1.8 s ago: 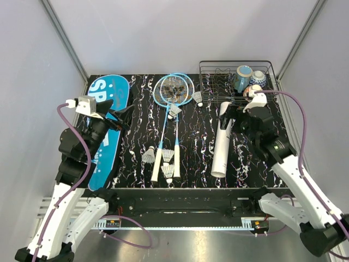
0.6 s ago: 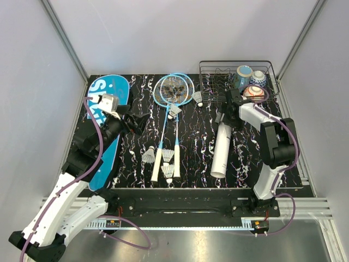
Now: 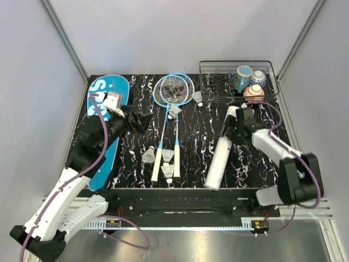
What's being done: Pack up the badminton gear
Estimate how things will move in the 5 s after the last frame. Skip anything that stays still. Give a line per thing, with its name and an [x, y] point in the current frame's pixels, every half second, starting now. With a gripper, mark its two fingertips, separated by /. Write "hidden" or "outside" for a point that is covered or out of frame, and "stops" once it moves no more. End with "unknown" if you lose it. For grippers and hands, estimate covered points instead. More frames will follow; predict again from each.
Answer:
white shuttlecock tube: [223, 148] [203, 134] [183, 131] [177, 132] [160, 129] [160, 133] [159, 136] [159, 136] [160, 138] [160, 137] [149, 130]
clear round tube lid: [233, 108] [216, 86] [200, 79] [191, 83] [181, 85] [183, 95] [184, 102] [184, 102] [183, 104] [203, 99] [216, 110]
robot's left gripper: [135, 106]/[152, 113] [171, 113]/[182, 118] [185, 127]/[191, 132] [179, 132]/[185, 137] [158, 127]/[167, 138] [157, 132]/[164, 145] [158, 134]/[165, 146] [158, 134]/[165, 147] [158, 136]/[164, 148] [159, 133]/[166, 145] [149, 126]/[158, 137]
robot's right gripper: [218, 135]/[230, 140] [202, 116]/[209, 120] [178, 114]/[185, 119] [178, 113]/[192, 115] [200, 102]/[216, 98] [183, 102]/[189, 99] [180, 107]/[186, 104] [178, 110]/[182, 107] [178, 109]/[180, 108] [190, 103]/[190, 103] [215, 97]/[215, 97]

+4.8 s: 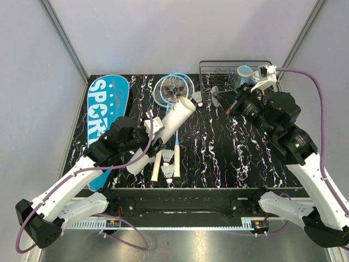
white shuttlecock tube: [160, 136] [127, 118] [116, 112] [115, 113] [115, 113] [123, 117] [152, 131] [158, 141] [160, 142] [160, 143] [161, 145]
clear round tube lid: [215, 97] [218, 136] [218, 151] hidden hidden hidden [216, 151] stops
white shuttlecock: [149, 156] [149, 156] [149, 156] [150, 151] [151, 142] [164, 132] [204, 118] [212, 116] [201, 120] [196, 120] hidden
robot's left gripper: [158, 132]/[165, 144] [116, 114]/[132, 119] [110, 113]/[126, 117] [108, 114]/[124, 117] [108, 114]/[124, 117] [116, 114]/[131, 119] [150, 128]/[158, 140] [156, 135]/[162, 149] [157, 136]/[163, 150] [159, 137]/[164, 151] [158, 140]/[163, 154]
robot's right gripper: [213, 93]/[213, 93] [217, 140]/[217, 140] [188, 148]/[200, 146] [151, 165]/[159, 155] [153, 148]/[155, 147] [171, 114]/[171, 114] [213, 118]/[213, 118] [217, 114]/[217, 114] [199, 123]/[199, 123] [198, 118]/[198, 118] [187, 128]/[194, 125]

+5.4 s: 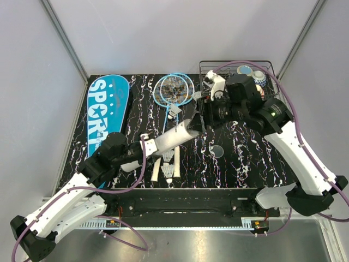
white shuttlecock tube: [160, 146] [160, 145] [150, 131] [120, 116] [111, 112] [113, 112] [119, 114] [134, 123] [159, 139] [161, 142] [161, 142]
white shuttlecock: [168, 173] [168, 173] [168, 173] [168, 173] [168, 173] [168, 174] [171, 165] [184, 133] [203, 103] [206, 108] hidden
robot's left gripper: [158, 141]/[162, 155] [158, 139]/[163, 153] [145, 127]/[154, 139] [105, 115]/[121, 119] [104, 115]/[120, 118] [106, 115]/[122, 118] [107, 115]/[123, 118] [138, 120]/[150, 130] [157, 135]/[164, 148] stops
robot's right gripper: [187, 128]/[199, 123] [187, 131]/[198, 126] [202, 116]/[219, 113] [171, 146]/[181, 142] [161, 170]/[167, 162] [163, 173]/[167, 168] [163, 176]/[163, 176] [199, 118]/[199, 118] [206, 99]/[206, 99] [208, 107]/[208, 107] [191, 117]/[192, 117]

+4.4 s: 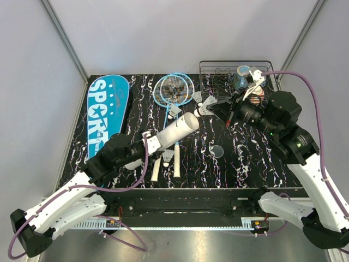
white shuttlecock tube: [161, 142] [161, 142] [161, 141] [149, 133] [129, 120] [128, 117] [130, 117] [138, 122] [148, 129] [157, 136] [159, 139]
white shuttlecock: [167, 157] [167, 157] [167, 157] [167, 157] [167, 157] [167, 157] [167, 161] [178, 143] [194, 119] [204, 98] [197, 106]
robot's left gripper: [158, 136]/[164, 150] [158, 137]/[164, 150] [158, 136]/[165, 149] [153, 131]/[161, 143] [120, 118]/[134, 123] [119, 117]/[133, 122] [120, 117]/[135, 123] [121, 117]/[135, 123] [129, 118]/[142, 125] [152, 131]/[161, 143] [155, 134]/[162, 146]
robot's right gripper: [207, 106]/[207, 106] [193, 115]/[193, 115] [182, 127]/[186, 122] [183, 116]/[192, 112] [192, 113]/[206, 112] [164, 141]/[170, 138] [159, 156]/[161, 155] [163, 158]/[164, 158] [171, 125]/[171, 125] [203, 95]/[203, 95] [192, 105]/[192, 105]

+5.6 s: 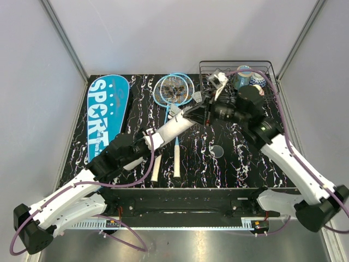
white shuttlecock tube: [160, 140] [157, 139] [141, 120] [132, 115] [133, 115] [135, 116] [152, 129] [160, 139] [160, 139] [160, 140] [150, 130]
white shuttlecock: [174, 111] [174, 111] [174, 111] [174, 111] [175, 114] [177, 118] [191, 101] [200, 99] [202, 110] hidden hidden
robot's left gripper: [155, 134]/[163, 146] [154, 134]/[162, 147] [129, 122]/[141, 129] [119, 118]/[133, 123] [122, 118]/[136, 123] [123, 118]/[137, 124] [147, 126]/[157, 136] [156, 133]/[163, 146] [156, 134]/[164, 146] [158, 135]/[165, 147] [149, 130]/[158, 141]
robot's right gripper: [184, 115]/[185, 113] [173, 121]/[178, 116] [199, 88]/[214, 89] [174, 101]/[186, 101] [170, 110]/[179, 108] [171, 116]/[171, 116] [194, 98]/[194, 98] [200, 101]/[200, 101] [200, 112]/[200, 112] [178, 122]/[182, 117] [181, 106]/[193, 103]

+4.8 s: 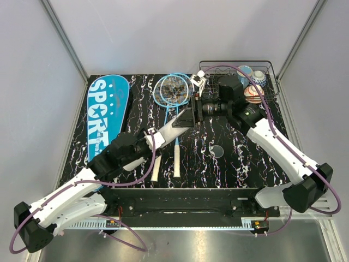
white shuttlecock tube: [159, 140] [140, 120] [137, 117] [134, 115] [133, 114] [134, 114] [135, 114] [136, 115] [138, 117] [147, 126] [154, 132]
white shuttlecock: [197, 99] [197, 99] [197, 100] [197, 101] [199, 103] [201, 109] [202, 113] hidden hidden [203, 108] [208, 110]
robot's left gripper: [156, 135]/[163, 147] [129, 122]/[141, 129] [119, 117]/[133, 121] [121, 117]/[136, 122] [123, 117]/[137, 123] [124, 117]/[138, 123] [125, 117]/[139, 123] [126, 118]/[140, 124] [127, 118]/[140, 124] [139, 121]/[151, 131] [147, 129]/[156, 141]
robot's right gripper: [172, 125]/[176, 120] [198, 83]/[214, 86] [179, 92]/[191, 89] [182, 99]/[192, 91] [184, 104]/[194, 98] [188, 112]/[199, 106] [196, 119]/[209, 115] [203, 113]/[212, 111] [207, 113]/[207, 113] [205, 101]/[205, 101] [212, 110]/[212, 110]

